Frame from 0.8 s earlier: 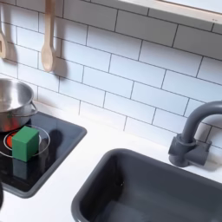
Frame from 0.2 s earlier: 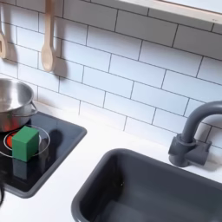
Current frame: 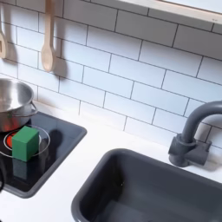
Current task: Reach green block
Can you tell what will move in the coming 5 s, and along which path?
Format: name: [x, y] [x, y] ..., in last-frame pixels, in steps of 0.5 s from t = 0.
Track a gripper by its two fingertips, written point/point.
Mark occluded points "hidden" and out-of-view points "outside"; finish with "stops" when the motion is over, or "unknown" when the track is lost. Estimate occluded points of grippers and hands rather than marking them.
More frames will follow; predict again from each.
gripper: outside outside outside outside/[5, 160] outside/[9, 142] outside/[15, 132] outside/[19, 130] outside/[20, 130] outside/[23, 131] outside/[24, 134] outside/[25, 135]

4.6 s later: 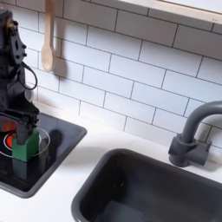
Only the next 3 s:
gripper: outside/[24, 134] outside/[26, 134] [8, 126]/[35, 135] [12, 128]/[39, 137] [15, 132]/[41, 140] [16, 136]/[41, 145] [15, 142]/[40, 150]

